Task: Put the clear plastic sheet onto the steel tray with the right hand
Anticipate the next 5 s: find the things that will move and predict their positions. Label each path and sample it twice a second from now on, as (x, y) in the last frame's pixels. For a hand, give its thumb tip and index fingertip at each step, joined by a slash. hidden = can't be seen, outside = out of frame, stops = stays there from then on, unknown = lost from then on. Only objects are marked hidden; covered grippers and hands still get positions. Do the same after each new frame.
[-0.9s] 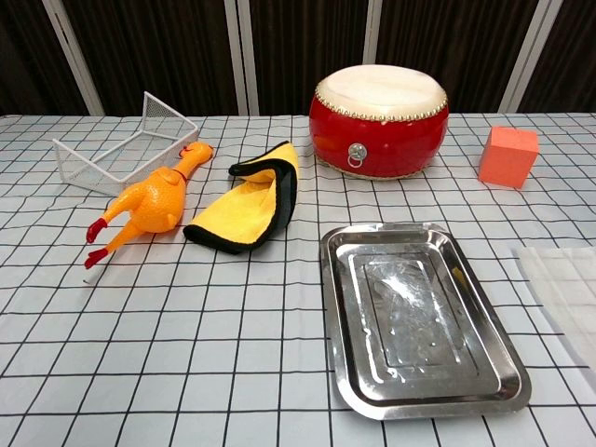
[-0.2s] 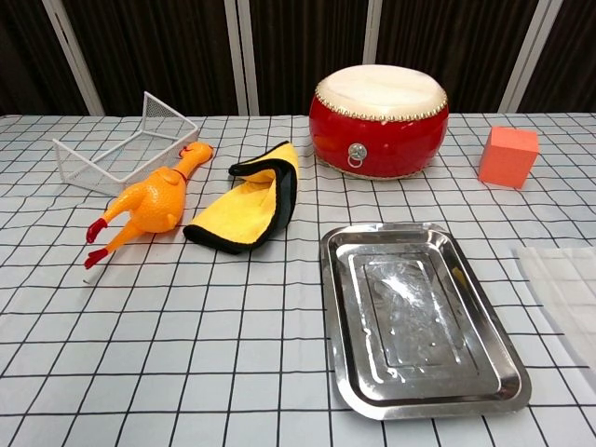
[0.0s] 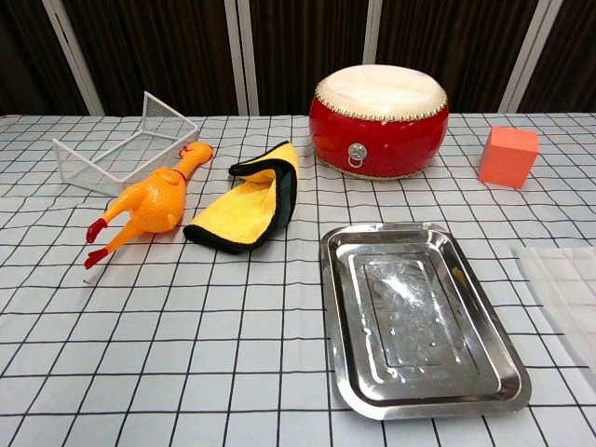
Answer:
translucent white plastic sheet: (585, 307) (585, 307) (585, 307) (585, 307) (587, 305) (575, 270) (527, 299) (487, 314) (441, 275) (399, 264) (415, 279)
right five-fingered robot hand: outside outside outside outside outside outside (568, 318)/(556, 317) (543, 328)/(531, 324) (465, 267)/(453, 256) (437, 222)/(424, 216) (472, 263)/(461, 258)

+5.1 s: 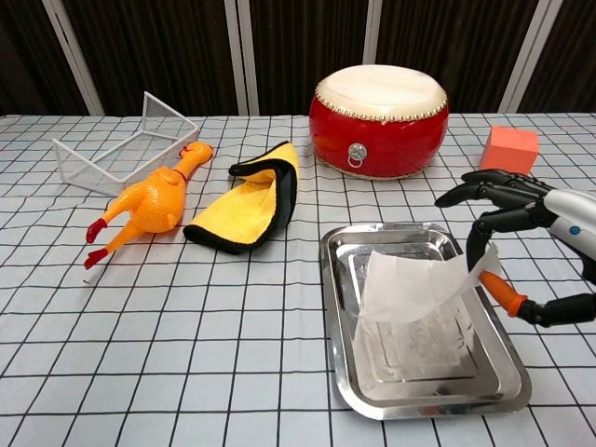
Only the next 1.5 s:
translucent white plastic sheet: (421, 283) (419, 279) (416, 283) (415, 294)
right five-fingered robot hand: (482, 276)/(472, 271) (479, 270)/(468, 264) (482, 279)/(465, 262) (482, 295)/(443, 231)

